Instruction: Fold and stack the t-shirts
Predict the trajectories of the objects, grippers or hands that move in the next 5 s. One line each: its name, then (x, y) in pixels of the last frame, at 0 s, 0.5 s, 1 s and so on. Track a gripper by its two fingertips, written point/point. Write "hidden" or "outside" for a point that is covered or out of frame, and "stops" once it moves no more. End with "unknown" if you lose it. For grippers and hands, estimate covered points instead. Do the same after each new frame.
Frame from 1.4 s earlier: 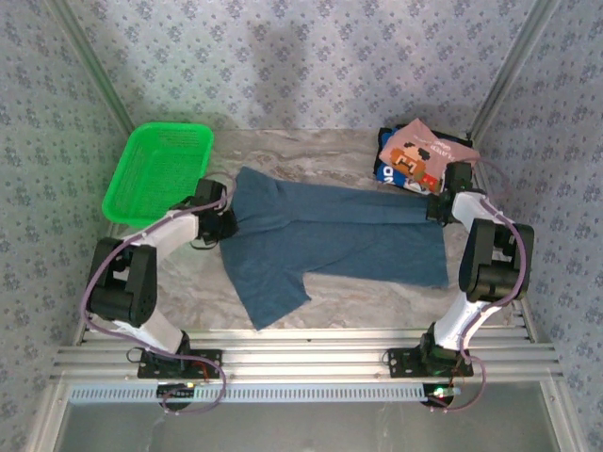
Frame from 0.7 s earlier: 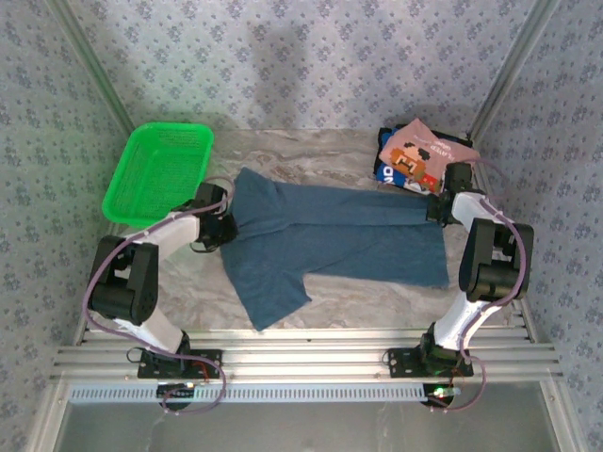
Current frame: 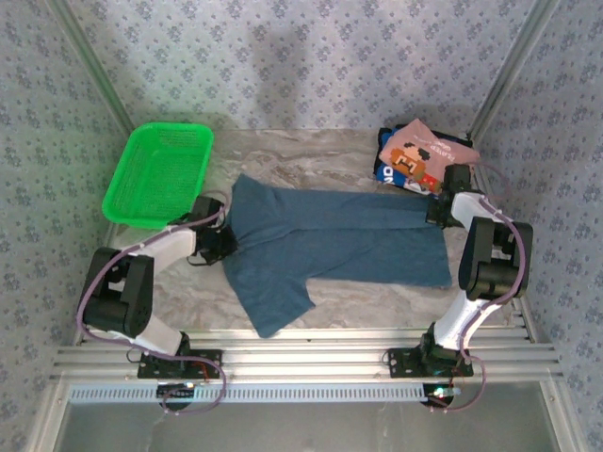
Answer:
robot's left gripper: (232, 249)/(232, 249) (228, 215)/(244, 203) (228, 216)/(241, 207) (231, 219)/(238, 214) (229, 224)/(229, 224) (225, 229)/(232, 221) (234, 229)/(237, 224) (230, 228)/(230, 228) (225, 235)/(225, 235) (219, 244)/(219, 244) (207, 240)/(216, 227)
robot's right gripper: (442, 218)/(442, 219) (433, 205)/(454, 211) (367, 205)/(389, 211) (349, 218)/(370, 224) (349, 218)/(368, 227) (352, 216)/(371, 227) (349, 214)/(367, 224) (328, 193)/(347, 204) (319, 192)/(335, 203) (322, 191)/(337, 204) (317, 188)/(334, 200)

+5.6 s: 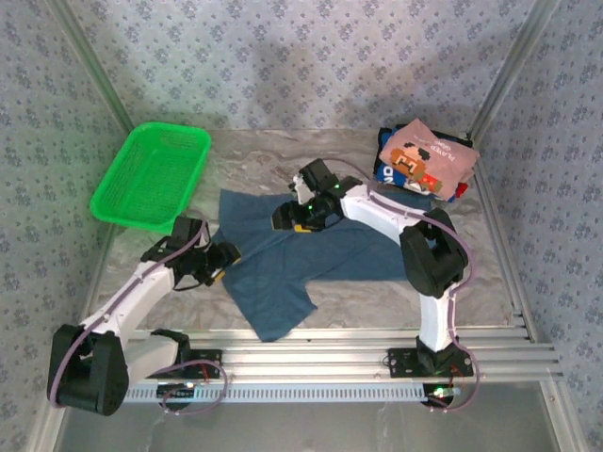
robot's left gripper: (224, 271)/(237, 258) (232, 272)/(247, 262) (244, 241)/(244, 241) (246, 223)/(246, 223) (246, 212)/(246, 212) (249, 205)/(249, 205) (249, 206)/(249, 206) (246, 206)/(247, 205) (245, 213)/(245, 213) (240, 214)/(241, 214) (238, 224)/(239, 224)
robot's right gripper: (276, 226)/(296, 228) (278, 232)/(298, 234) (281, 238)/(300, 239) (281, 236)/(299, 240) (277, 231)/(294, 238) (273, 234)/(284, 238) (266, 232)/(277, 237) (269, 223)/(279, 228) (279, 221)/(279, 221) (276, 219)/(277, 220) (283, 240)/(284, 240)

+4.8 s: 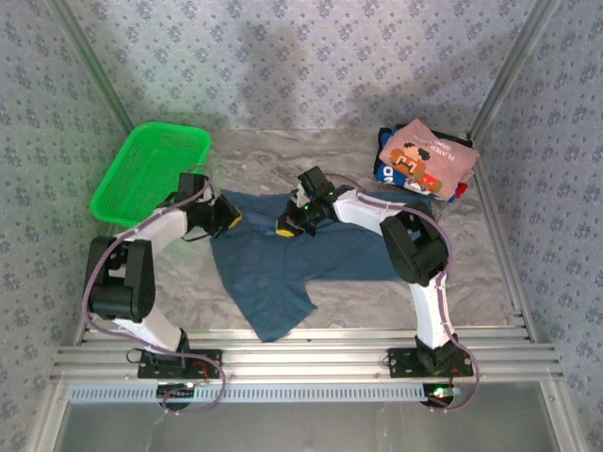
robot's left gripper: (239, 218)/(239, 217) (237, 232)/(238, 232) (238, 255)/(239, 254) (236, 272)/(240, 267) (222, 266)/(235, 253) (239, 238)/(250, 228) (243, 236)/(253, 228) (243, 232)/(252, 224) (242, 223)/(251, 215) (242, 220)/(250, 212) (239, 217)/(247, 210)
robot's right gripper: (278, 231)/(279, 231) (287, 239)/(288, 240) (290, 251)/(290, 251) (298, 266)/(298, 267) (301, 274)/(305, 275) (300, 276)/(311, 279) (289, 275)/(302, 278) (287, 274)/(299, 278) (284, 267)/(292, 270) (283, 258)/(289, 261) (287, 263)/(288, 263)

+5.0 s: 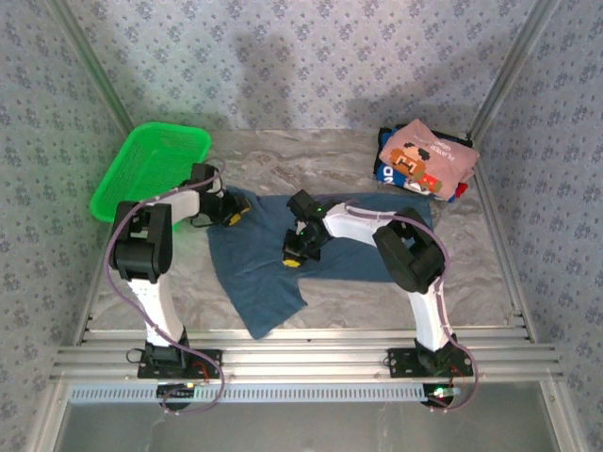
robot's left gripper: (239, 217)/(247, 210) (239, 215)/(247, 207) (239, 214)/(248, 206) (240, 213)/(251, 204) (237, 207)/(252, 196) (223, 224)/(241, 211) (227, 267)/(242, 256) (234, 264)/(246, 254) (242, 256)/(247, 252) (239, 252)/(239, 252) (227, 272)/(229, 269)
robot's right gripper: (287, 263)/(288, 263) (290, 267)/(290, 267) (286, 268)/(286, 268) (290, 271)/(293, 272) (312, 250)/(325, 255) (297, 249)/(310, 252) (280, 245)/(292, 248) (274, 241)/(286, 244) (273, 241)/(284, 244) (273, 243)/(284, 246) (274, 246)/(285, 249)

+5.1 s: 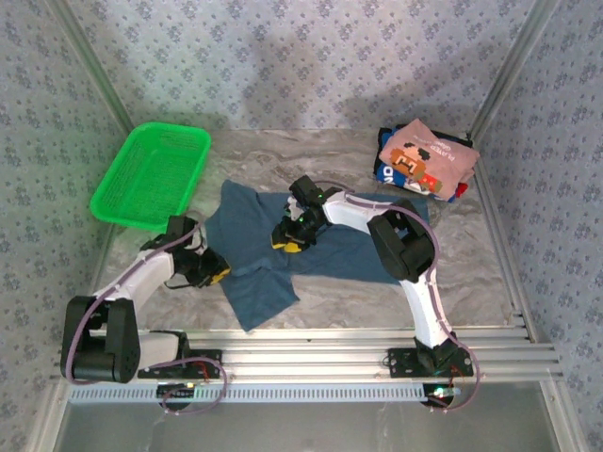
dark blue t-shirt: (308, 245) (308, 245) (308, 245) (300, 229) (299, 220) stops
robot's left gripper: (222, 275)/(227, 270) (225, 235)/(238, 226) (226, 214)/(237, 206) (217, 193)/(228, 185) (221, 182)/(235, 172) (227, 158)/(243, 145) (218, 299)/(234, 284) (218, 293)/(232, 279) (221, 290)/(227, 284) (229, 275)/(229, 275) (229, 269)/(229, 269)
robot's right gripper: (275, 246)/(286, 250) (290, 224)/(305, 228) (335, 206)/(350, 211) (368, 212)/(384, 218) (373, 198)/(392, 204) (372, 205)/(396, 213) (370, 266)/(393, 276) (373, 264)/(395, 276) (390, 258)/(410, 273) (400, 264)/(416, 281) (404, 274)/(412, 283)

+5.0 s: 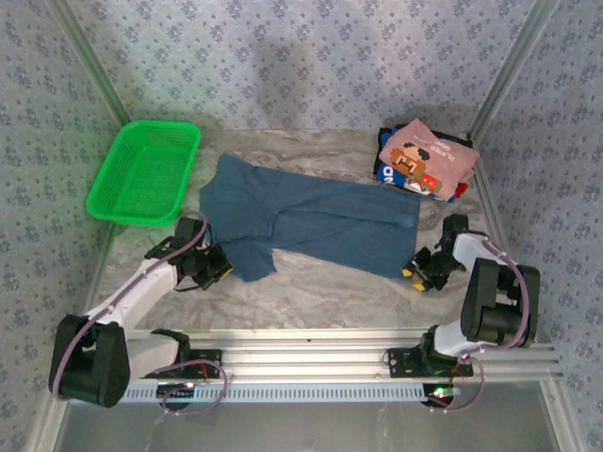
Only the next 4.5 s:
dark blue t-shirt: (300, 218) (299, 223) (298, 229) (298, 234) (299, 228) (301, 220) (303, 218) stops
robot's left gripper: (229, 269)/(229, 269) (226, 269)/(226, 269) (213, 279)/(213, 279) (212, 275)/(212, 275) (221, 232)/(221, 232) (219, 199)/(219, 199) (218, 179)/(218, 179) (218, 179)/(218, 179) (216, 182)/(216, 182) (210, 190)/(220, 182)
robot's right gripper: (405, 274)/(412, 283) (406, 276)/(406, 277) (412, 271)/(412, 272) (415, 280)/(416, 280) (417, 266)/(417, 266) (419, 256)/(419, 256) (419, 250)/(419, 251) (419, 246)/(419, 246) (421, 232)/(422, 232) (423, 232)/(432, 240)

